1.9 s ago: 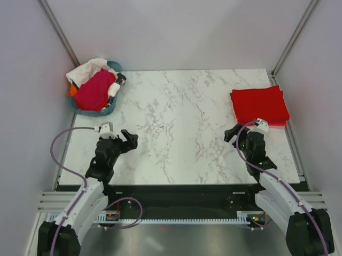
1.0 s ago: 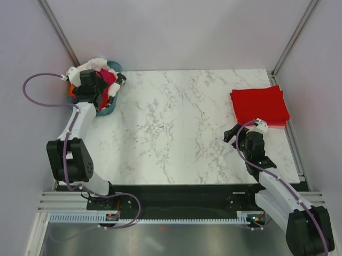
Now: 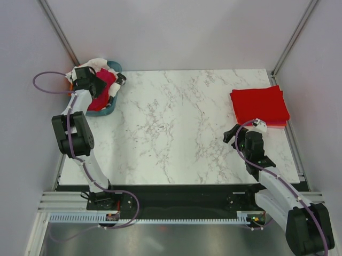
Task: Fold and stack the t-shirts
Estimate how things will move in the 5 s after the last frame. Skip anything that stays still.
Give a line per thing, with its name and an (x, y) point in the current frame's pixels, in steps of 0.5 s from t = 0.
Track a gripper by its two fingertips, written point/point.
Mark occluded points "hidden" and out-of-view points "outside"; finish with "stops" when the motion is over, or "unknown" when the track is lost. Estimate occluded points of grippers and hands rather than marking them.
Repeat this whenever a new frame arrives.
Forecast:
crimson t-shirt: (95, 91) (96, 90) (97, 82) (157, 89) (166, 125) (171, 151) (172, 150) (173, 148) (174, 141) (174, 134) (173, 137)
robot's left gripper: (101, 92)/(106, 85) (105, 88)/(105, 88) (94, 70)/(94, 70) (141, 64)/(141, 64) (142, 130)/(152, 120) (148, 138)/(158, 135) (155, 156)/(166, 154) (160, 154)/(160, 154) (144, 127)/(144, 127) (128, 124)/(128, 124) (130, 129)/(130, 129)
robot's right gripper: (225, 133)/(239, 140) (225, 133)/(239, 139) (225, 133)/(239, 139) (225, 133)/(239, 139) (225, 132)/(239, 138) (213, 137)/(222, 141) (191, 134)/(200, 136) (195, 133)/(195, 133) (209, 120)/(209, 120) (227, 120)/(227, 120) (226, 125)/(226, 125)

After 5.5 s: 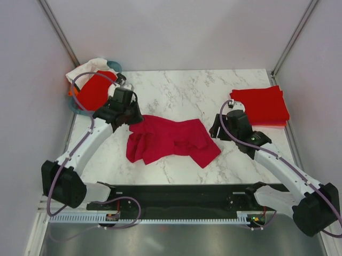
crimson t-shirt: (171, 140) (170, 140) (170, 140) (170, 140) (170, 140) (170, 140) (171, 140) (175, 141) (168, 138) (161, 136) (157, 128)
robot's left gripper: (141, 119)/(143, 119) (135, 122)/(147, 119) (139, 149)/(149, 146) (141, 154)/(151, 151) (145, 161)/(153, 158) (143, 163)/(152, 159) (151, 158)/(151, 158) (143, 132)/(143, 132) (120, 100)/(120, 100) (109, 87)/(109, 87) (117, 73)/(117, 73)
robot's right gripper: (210, 131)/(222, 132) (202, 144)/(215, 143) (189, 147)/(199, 143) (198, 144)/(200, 144) (206, 137)/(206, 137) (212, 140)/(212, 140) (215, 141)/(215, 141) (228, 141)/(228, 141) (232, 121)/(232, 121) (230, 117)/(230, 117) (226, 98)/(226, 98)

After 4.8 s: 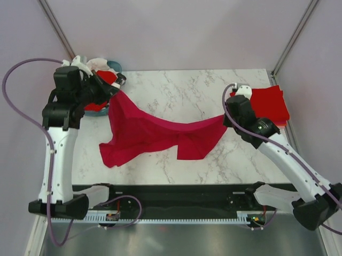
crimson t-shirt: (156, 135) (163, 113) (173, 134) (176, 141) (173, 83) (174, 82) (174, 114) (173, 121) (174, 119) (173, 116) (172, 114)
robot's left gripper: (117, 89)/(117, 89) (93, 55)/(93, 55) (54, 86)/(54, 86) (121, 70)/(121, 70) (117, 17)/(117, 17) (135, 80)/(135, 80) (135, 135)/(135, 135) (134, 145)/(134, 145) (129, 131)/(129, 131) (129, 123)/(129, 123) (131, 113)/(131, 113)
robot's right gripper: (227, 116)/(227, 116) (249, 78)/(249, 78) (307, 99)/(307, 99) (252, 93)/(252, 93) (248, 48)/(248, 48) (225, 104)/(225, 104) (227, 142)/(227, 142) (227, 152)/(227, 152) (229, 145)/(229, 145) (231, 135)/(231, 135) (233, 128)/(233, 128)

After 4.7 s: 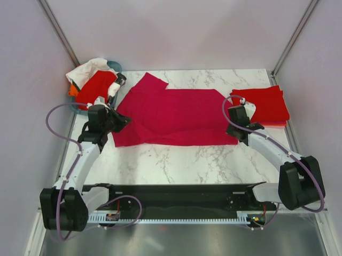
robot's left gripper: (130, 119)/(130, 119) (131, 109)/(131, 109) (132, 108)/(132, 108) (130, 108)/(136, 103) (124, 120)/(131, 112) (120, 137)/(125, 129) (118, 140)/(122, 132) (120, 143)/(124, 135) (121, 142)/(121, 142) (113, 140)/(113, 140) (106, 122)/(106, 122)
robot's right gripper: (232, 131)/(232, 131) (232, 128)/(232, 128) (231, 125)/(231, 125) (228, 122)/(235, 125) (230, 137)/(235, 141) (230, 139)/(234, 144) (235, 140)/(235, 140) (240, 143)/(240, 143) (240, 142)/(240, 142) (240, 145)/(240, 145) (241, 124)/(241, 124)

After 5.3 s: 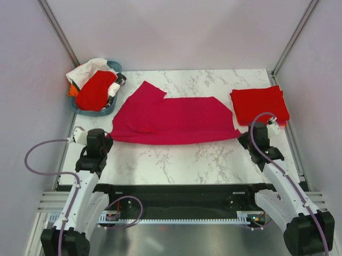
crimson t-shirt: (171, 118) (172, 129) (168, 125) (166, 123) (170, 137) (169, 138) (169, 138) (170, 138) (171, 133) (173, 123) (173, 120)
robot's left gripper: (108, 138)/(108, 138) (110, 154)/(110, 154) (109, 150)/(109, 150) (103, 146)/(103, 146) (105, 160)/(108, 154) (103, 140)/(111, 129) (128, 121)/(138, 113) (141, 110)/(151, 103) (145, 109)/(154, 103) (148, 93)/(156, 87) (139, 99)/(149, 93)
robot's right gripper: (240, 136)/(240, 136) (240, 154)/(240, 154) (240, 147)/(240, 147) (242, 143)/(242, 143) (241, 150)/(245, 156) (238, 132)/(243, 137) (224, 117)/(233, 121) (215, 115)/(222, 116) (217, 109)/(217, 109) (213, 97)/(220, 98) (205, 98)/(214, 99)

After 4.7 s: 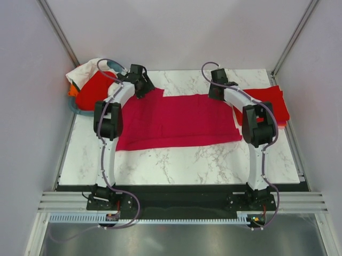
robot's left gripper: (145, 96)/(154, 90) (139, 100)/(151, 94) (146, 134)/(157, 129) (148, 136)/(159, 132) (148, 136)/(159, 132) (148, 136)/(159, 132) (147, 136)/(159, 131) (144, 133)/(155, 128) (141, 140)/(153, 134) (143, 134)/(154, 127) (136, 143)/(147, 136)
robot's right gripper: (213, 97)/(221, 98) (195, 112)/(203, 112) (180, 132)/(187, 131) (178, 141)/(184, 140) (181, 147)/(188, 146) (176, 142)/(183, 141) (181, 149)/(188, 148) (177, 142)/(177, 142) (163, 145)/(163, 145) (164, 156)/(164, 156) (166, 143)/(166, 143)

